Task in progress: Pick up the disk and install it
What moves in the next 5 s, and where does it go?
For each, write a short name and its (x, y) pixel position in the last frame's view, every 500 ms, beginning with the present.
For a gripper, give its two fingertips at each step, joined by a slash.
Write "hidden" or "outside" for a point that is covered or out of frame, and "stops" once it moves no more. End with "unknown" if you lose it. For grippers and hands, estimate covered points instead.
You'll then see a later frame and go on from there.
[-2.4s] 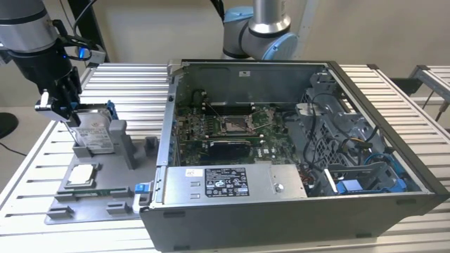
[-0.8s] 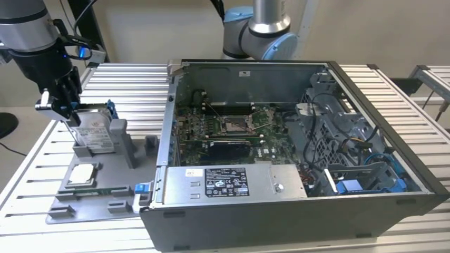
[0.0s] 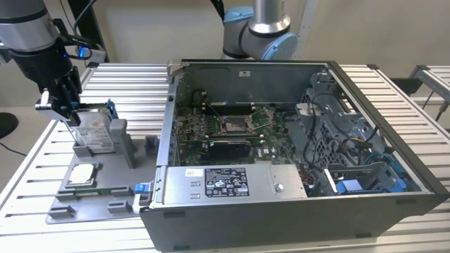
hard disk in blue caddy: (95, 128) (95, 127) (94, 126) (93, 124) (91, 121) (90, 119) (88, 115) (86, 112) (83, 108) (82, 104) (80, 100)
gripper: (76, 120)/(76, 120) (76, 119)/(76, 119) (75, 118)/(75, 118) (74, 116)/(74, 116) (72, 113)/(72, 113) (71, 110)/(71, 110) (69, 106)/(69, 106) (67, 102)/(67, 102) (65, 98)/(65, 98) (63, 94)/(63, 94) (61, 90)/(61, 90)

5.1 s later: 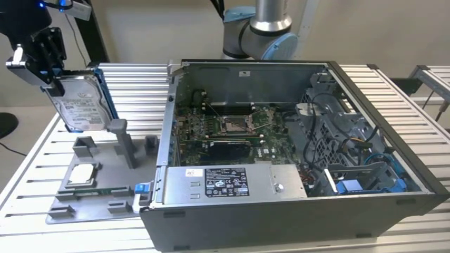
hard disk in blue caddy: (79, 100) (78, 96) (76, 92) (75, 88) (72, 82) (69, 75) (66, 69) (63, 61) (59, 54) (56, 48) (55, 46)
gripper: (61, 90)/(61, 90) (58, 85)/(58, 85) (56, 81)/(56, 81) (53, 76)/(53, 76) (50, 70)/(50, 70) (46, 61)/(46, 61) (42, 53)/(42, 53) (38, 46)/(38, 46) (33, 37)/(33, 37) (29, 29)/(29, 29) (29, 29)/(29, 29)

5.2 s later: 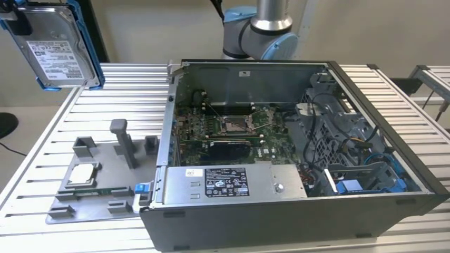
hard disk in blue caddy: (55, 46) (61, 46) (67, 46) (75, 46) (86, 46) (98, 46) (110, 46) (123, 46) (135, 46) (148, 46) (161, 46)
gripper: (29, 29)/(29, 29) (32, 29)/(32, 29) (41, 29)/(41, 29) (52, 29)/(52, 29) (64, 29)/(64, 29) (77, 30)/(77, 30) (90, 30)/(90, 30) (103, 30)/(103, 30) (117, 30)/(117, 30) (129, 31)/(129, 31) (142, 31)/(142, 31)

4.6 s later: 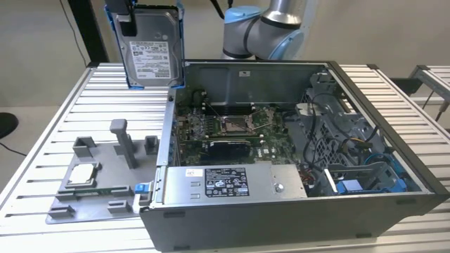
hard disk in blue caddy: (151, 46) (163, 46) (175, 46) (186, 46) (197, 46) (208, 46) (219, 46) (226, 46) (233, 46) (237, 46) (241, 46)
gripper: (132, 31)/(132, 31) (145, 31)/(145, 31) (158, 31)/(158, 31) (171, 31)/(171, 31) (184, 32)/(184, 32) (196, 32)/(196, 32) (206, 32)/(206, 32) (215, 32)/(215, 32) (222, 32)/(222, 32) (226, 33)/(226, 33) (226, 33)/(226, 33)

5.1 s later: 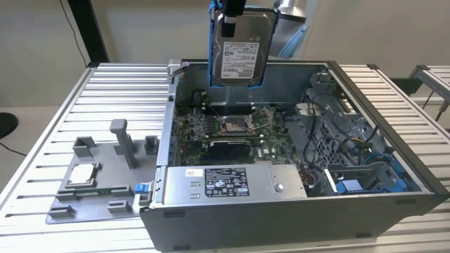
hard disk in blue caddy: (241, 46) (249, 47) (260, 47) (271, 48) (282, 50) (289, 52) (296, 54) (302, 57) (307, 59) (313, 59) (317, 59)
gripper: (227, 33)/(227, 33) (234, 33)/(234, 33) (245, 33)/(245, 33) (258, 34)/(258, 34) (269, 35)/(269, 35) (277, 37)/(277, 37) (284, 40)/(284, 40) (290, 42)/(290, 42) (295, 45)/(295, 45) (300, 45)/(300, 45) (305, 44)/(305, 44)

